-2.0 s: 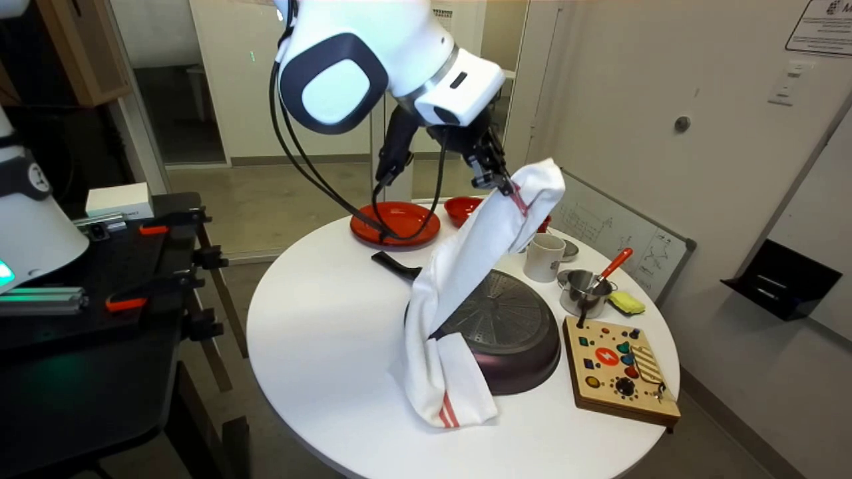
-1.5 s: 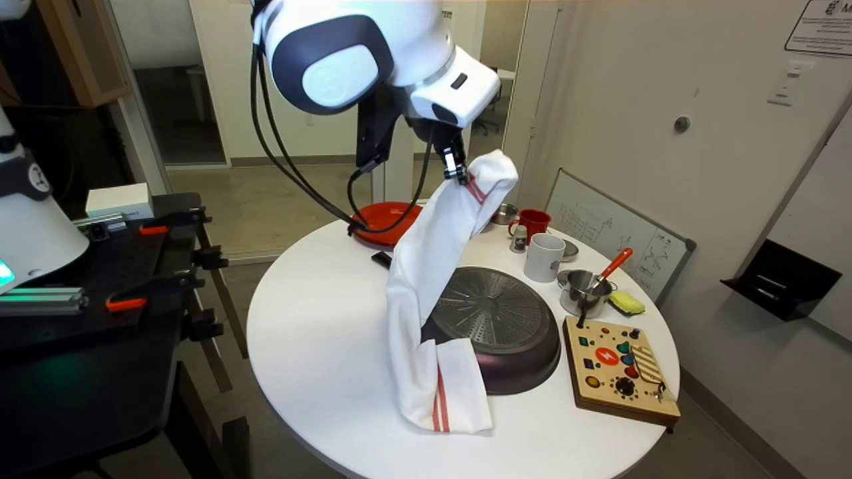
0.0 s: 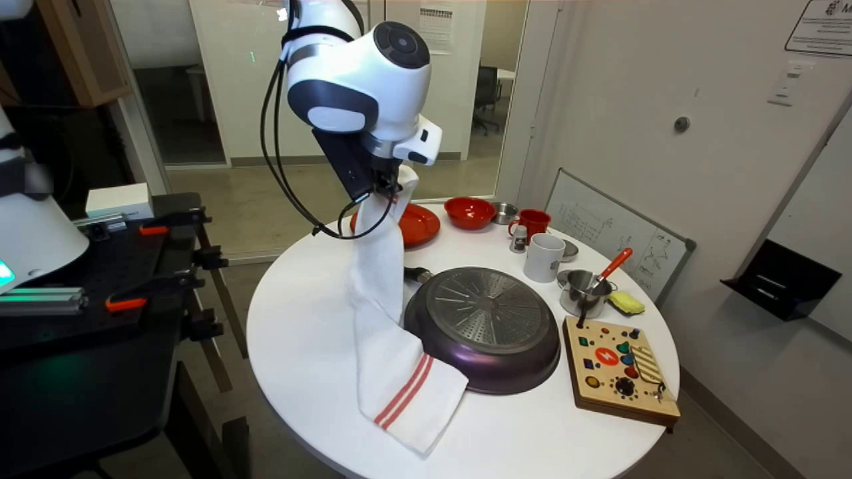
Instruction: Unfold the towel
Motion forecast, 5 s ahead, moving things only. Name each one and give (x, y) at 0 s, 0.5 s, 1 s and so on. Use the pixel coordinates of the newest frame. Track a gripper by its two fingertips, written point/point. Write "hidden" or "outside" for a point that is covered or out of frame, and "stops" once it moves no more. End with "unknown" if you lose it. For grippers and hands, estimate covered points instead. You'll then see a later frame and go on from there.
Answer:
white towel with red stripes: (393, 319) (376, 331) (371, 331) (363, 328) stops
gripper: (378, 192)/(377, 189) (347, 206)/(346, 204) (330, 206)/(328, 204) (327, 200)/(325, 198) (328, 200)/(309, 190) (382, 227)/(352, 208) (436, 283)/(407, 256) (443, 307)/(424, 279) (426, 312)/(421, 289) (380, 326)/(398, 309) (330, 353)/(368, 339)

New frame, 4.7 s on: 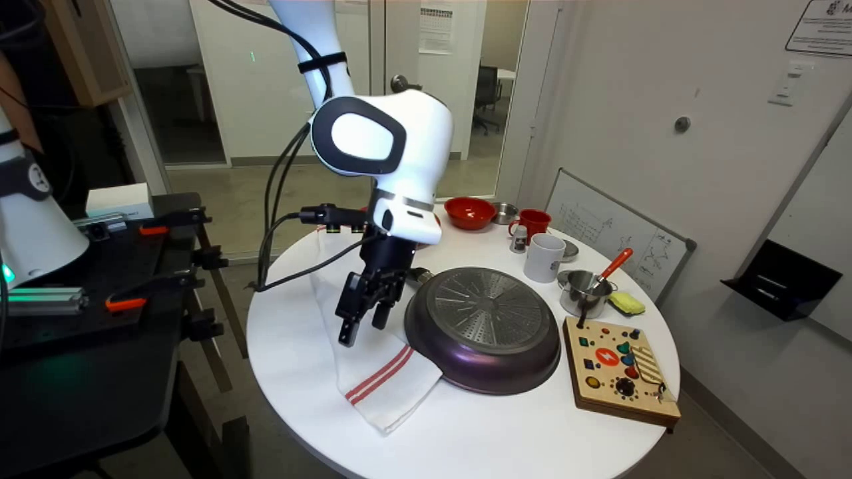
gripper: (349, 344)/(378, 328) (335, 332)/(375, 322) (352, 295)/(393, 293) (354, 301)/(395, 302) (366, 313)/(406, 304) (357, 309)/(396, 294) (338, 299)/(372, 283) (331, 307)/(362, 291) (332, 314)/(365, 301) (335, 325)/(368, 310) (335, 332)/(368, 317)

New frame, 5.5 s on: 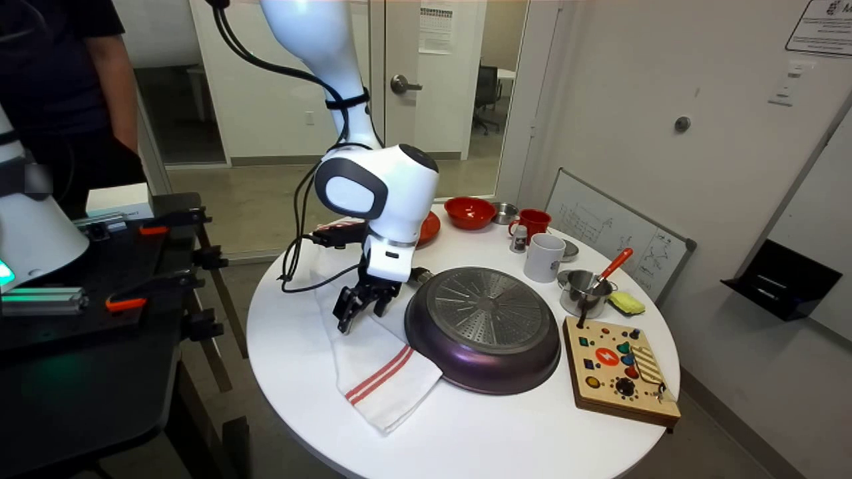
white towel with red stripes: (361, 329) (359, 333) (358, 337) (358, 341) (368, 343) (375, 339) (372, 339) (354, 343) (335, 345) (329, 347) (323, 349)
gripper: (344, 332)/(376, 316) (344, 337)/(376, 322) (350, 341)/(372, 331) (361, 338)/(363, 337) (377, 331)/(379, 330) (376, 314)/(379, 315) (345, 310)/(348, 311) (316, 302)/(319, 304) (293, 292)/(295, 294) (281, 280)/(296, 299) (309, 277)/(339, 303)

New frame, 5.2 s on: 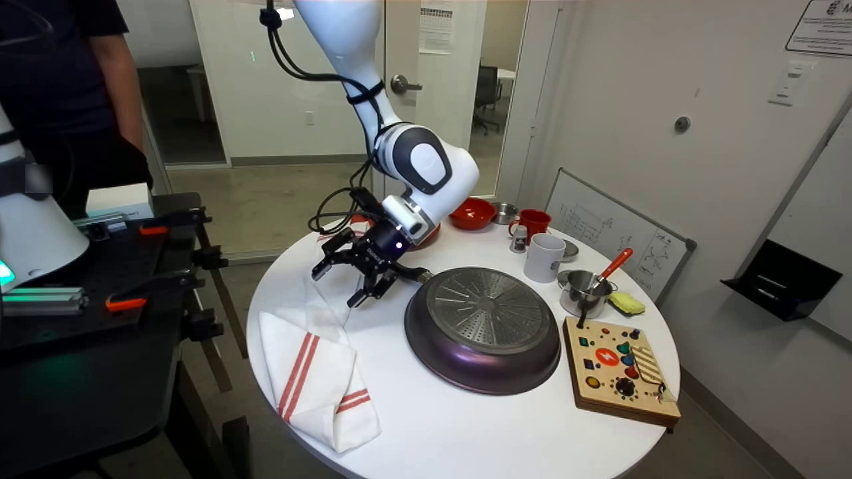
gripper: (315, 281)/(348, 307) (322, 292)/(358, 312) (322, 305)/(360, 314) (323, 293)/(360, 293) (303, 274)/(337, 271) (279, 284)/(314, 282) (279, 297)/(315, 293) (282, 299)/(318, 294) (277, 306)/(312, 301) (279, 309)/(313, 306) (288, 312)/(324, 309)

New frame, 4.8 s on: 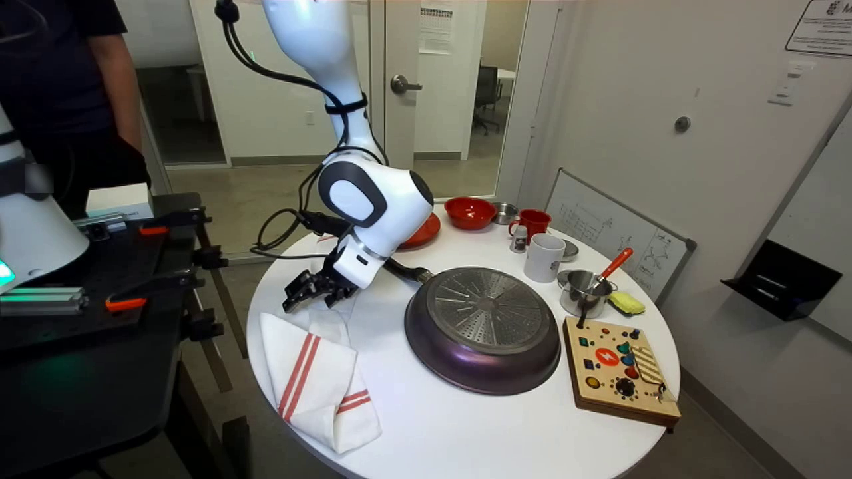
white towel with red stripes: (321, 351) (319, 355) (315, 362) (316, 363) (320, 364) (321, 362) (321, 361) (312, 354) (302, 346) (293, 338) (293, 337)
gripper: (286, 311)/(322, 309) (291, 312)/(324, 310) (300, 317)/(315, 316) (315, 318)/(316, 318) (325, 314)/(327, 314) (327, 301)/(331, 302) (324, 299)/(325, 300) (309, 281)/(310, 281) (250, 305)/(251, 305) (228, 308)/(230, 309) (279, 309)/(289, 305)

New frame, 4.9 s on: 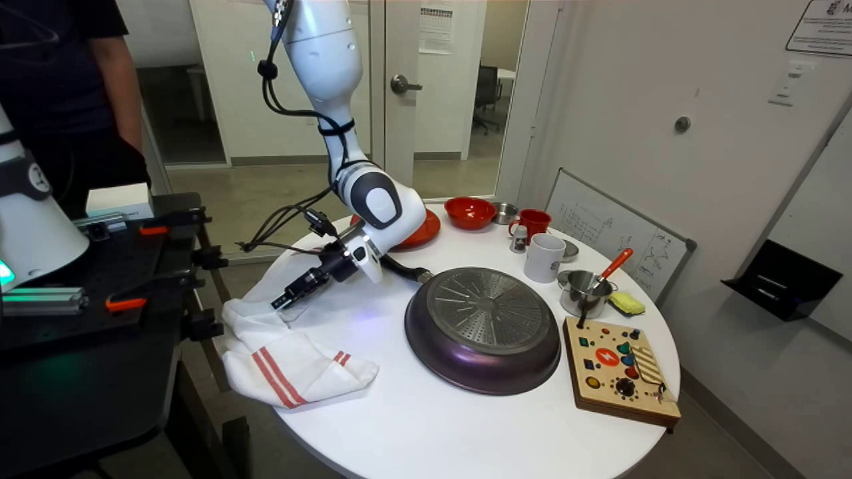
gripper: (273, 310)/(282, 307) (309, 289)/(329, 282) (328, 280)/(349, 274) (322, 301)/(353, 307) (297, 298)/(334, 322) (272, 300)/(307, 336) (266, 323)/(306, 356) (299, 321)/(343, 345) (303, 326)/(349, 340) (299, 331)/(344, 342) (293, 334)/(338, 344)

